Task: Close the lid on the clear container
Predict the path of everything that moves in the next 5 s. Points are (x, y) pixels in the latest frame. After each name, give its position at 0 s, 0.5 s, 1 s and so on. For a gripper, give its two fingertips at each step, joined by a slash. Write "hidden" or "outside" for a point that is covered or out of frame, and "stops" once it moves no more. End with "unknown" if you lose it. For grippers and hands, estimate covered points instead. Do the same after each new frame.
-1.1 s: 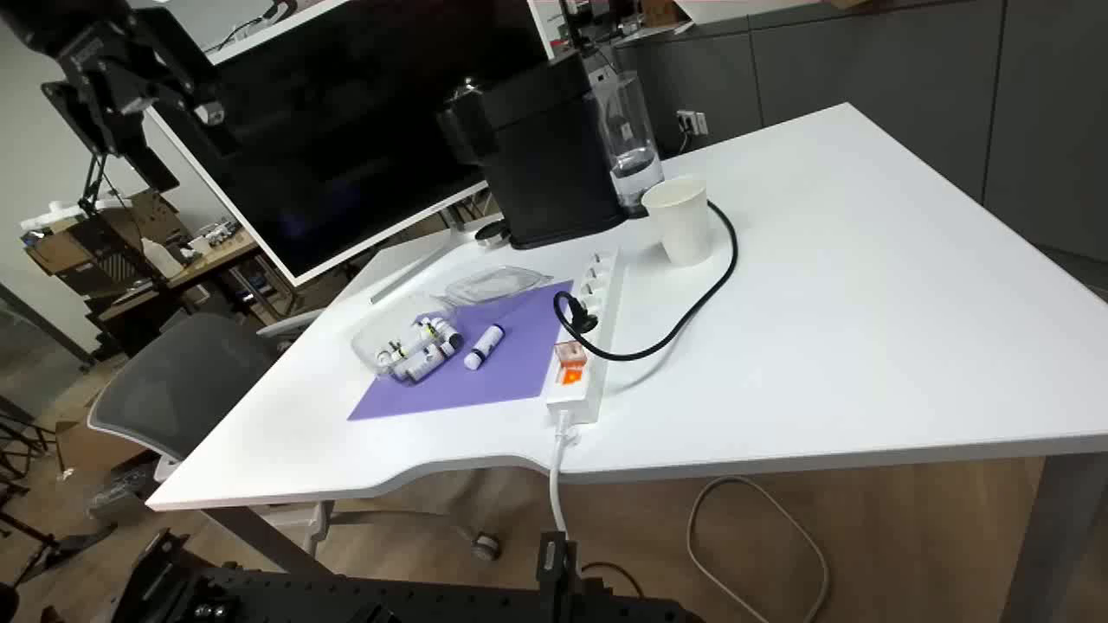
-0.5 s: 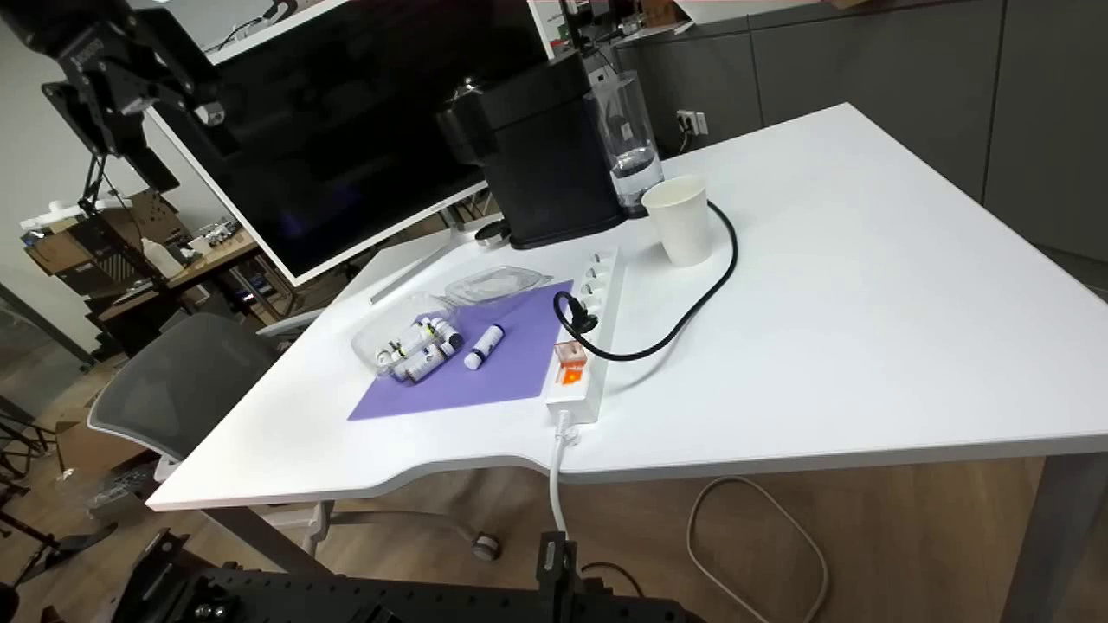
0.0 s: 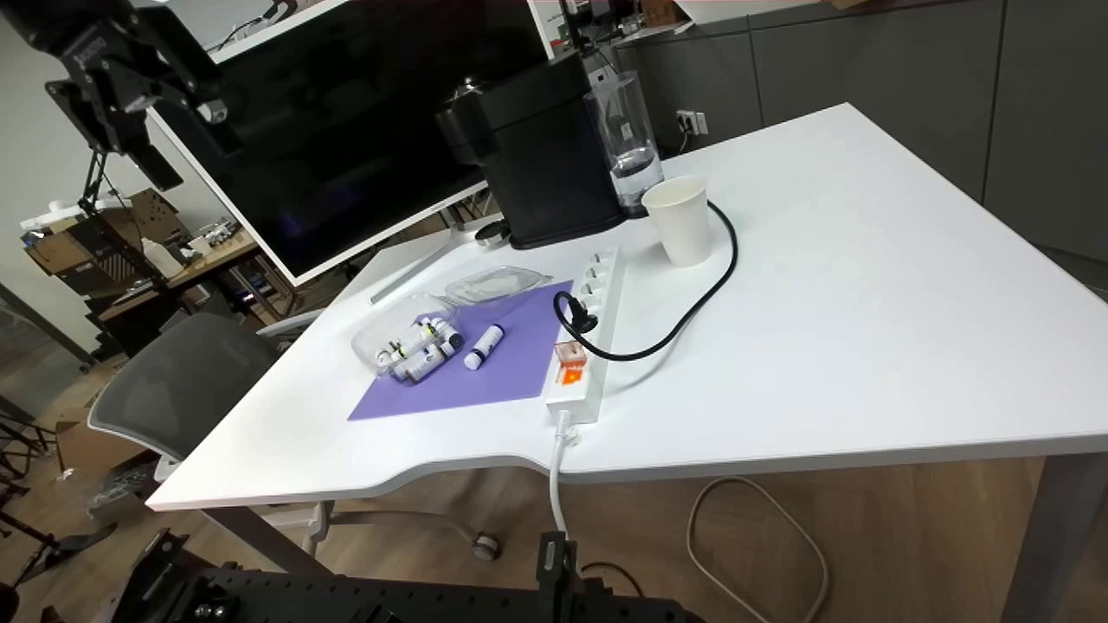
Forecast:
gripper: (234, 150)/(177, 183) (326, 124)/(278, 145) (381, 192)/(333, 178) (397, 213)/(355, 188) (446, 227)/(408, 201) (487, 276)/(456, 246) (495, 286)/(464, 255) (507, 293)/(478, 262) (526, 308)/(498, 277) (524, 310)/(495, 280) (510, 306)/(478, 275)

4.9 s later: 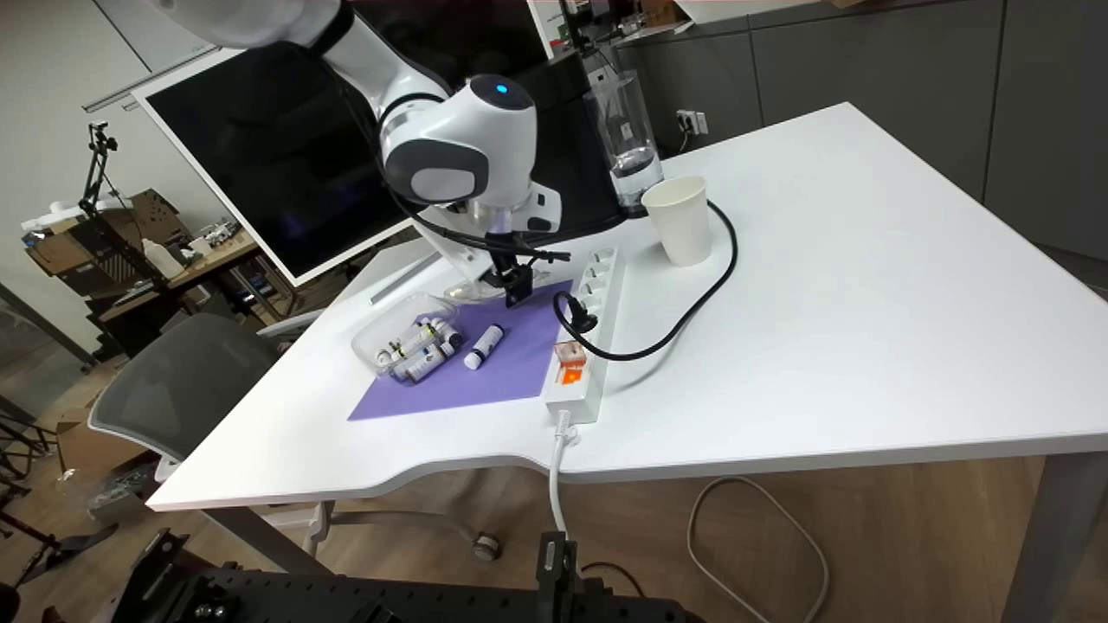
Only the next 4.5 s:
clear plastic container lid: (492, 282) (482, 276) (469, 268) (455, 263) (445, 261) (439, 261) (438, 261) (428, 280) (416, 302) (405, 322)
gripper: (513, 306)/(481, 275) (497, 299)/(460, 268) (489, 284)/(446, 257) (476, 261)/(428, 243) (463, 255)/(412, 243) (458, 258)/(404, 255) (466, 254)/(412, 261) (444, 252)/(390, 261) (378, 240)/(316, 252) (386, 245)/(323, 258)

